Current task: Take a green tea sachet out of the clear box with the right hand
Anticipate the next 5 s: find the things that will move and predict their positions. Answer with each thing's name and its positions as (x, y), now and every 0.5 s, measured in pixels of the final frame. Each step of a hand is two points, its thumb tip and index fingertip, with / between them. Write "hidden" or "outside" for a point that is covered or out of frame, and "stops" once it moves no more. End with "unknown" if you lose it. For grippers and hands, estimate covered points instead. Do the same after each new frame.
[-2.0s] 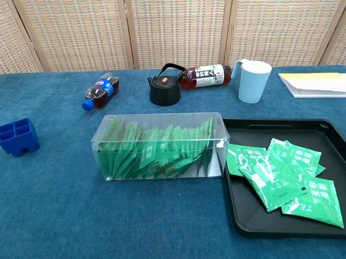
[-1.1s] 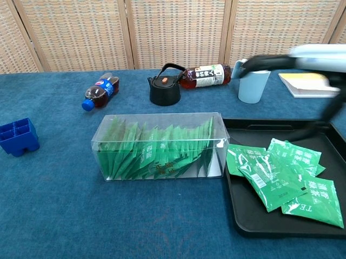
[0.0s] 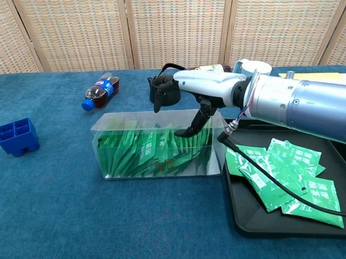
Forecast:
clear plastic box with hinged lid: (160, 144) (157, 134) stops
five-fingered robot hand: (175, 133)/(156, 111) (172, 95)/(159, 76) (179, 78)/(171, 57) (183, 79)/(173, 51) (178, 116)/(157, 91) (189, 134)/(165, 113) (196, 140)/(173, 121) (200, 140)/(176, 122) (199, 138)/(175, 120) (200, 140)/(177, 121) (205, 140)/(182, 122)

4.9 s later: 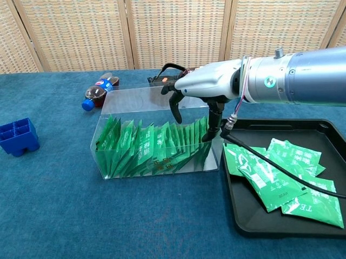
green tea sachet: (195, 141) (195, 141) (193, 141) (187, 139) (180, 139) (181, 139) (186, 139) (184, 138) (183, 138) (183, 138) (180, 133)
five-fingered robot hand: (203, 140)/(180, 122) (211, 139)/(187, 122) (203, 142)/(180, 125) (191, 140)/(169, 123) (179, 138)/(161, 122) (179, 131)/(165, 119) (191, 130)/(178, 120) (187, 130)/(180, 124) (186, 129)/(181, 125) (183, 130)/(180, 126) (179, 124)/(178, 120)

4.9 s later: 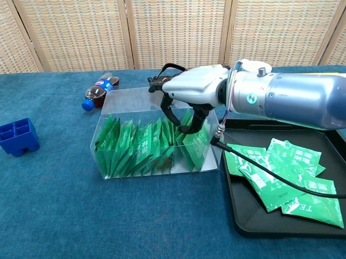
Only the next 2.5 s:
green tea sachet: (181, 138) (179, 113) (216, 85) (263, 86) (298, 132) (294, 161)
five-fingered robot hand: (180, 129)/(178, 125) (178, 106)/(178, 102) (222, 77)/(222, 72) (277, 77)/(277, 72) (318, 104)/(318, 99) outside

